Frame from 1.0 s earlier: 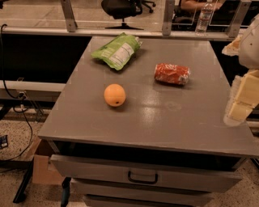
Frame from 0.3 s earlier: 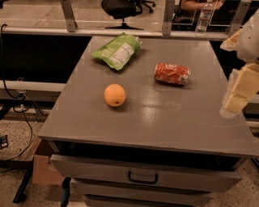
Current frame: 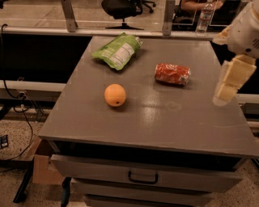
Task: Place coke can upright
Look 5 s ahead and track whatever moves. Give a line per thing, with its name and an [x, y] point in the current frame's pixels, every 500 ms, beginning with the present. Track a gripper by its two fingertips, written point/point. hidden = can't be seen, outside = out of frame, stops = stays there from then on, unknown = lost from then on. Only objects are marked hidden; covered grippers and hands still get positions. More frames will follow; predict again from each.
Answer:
red coke can: [172, 74] [172, 74] [172, 74] [172, 74] [172, 74] [172, 74] [172, 72] [174, 57] [177, 36] [179, 41] [179, 50]
robot gripper: [219, 102]/[214, 41] [203, 92]/[201, 42] [187, 86]/[188, 47] [174, 83]/[176, 53] [164, 82]/[169, 57] [164, 84]/[169, 61] [164, 83]/[168, 68] [166, 66]/[169, 53] [167, 44]/[170, 32] [168, 47]/[170, 35] [168, 54]/[170, 42]

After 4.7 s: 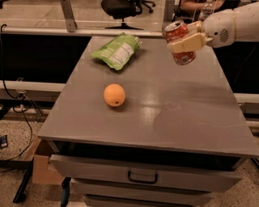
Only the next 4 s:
red coke can: [180, 43] [179, 53] [178, 59] [178, 63] [178, 67] [180, 68] [177, 69] [164, 71] [152, 71]
robot gripper: [169, 48]/[170, 36] [168, 57]/[170, 45] [168, 62]/[170, 52] [169, 66]/[171, 56] [169, 70]/[172, 60] [171, 71]/[173, 61] [176, 78]/[177, 59] [187, 87]/[187, 55] [202, 92]/[208, 55]

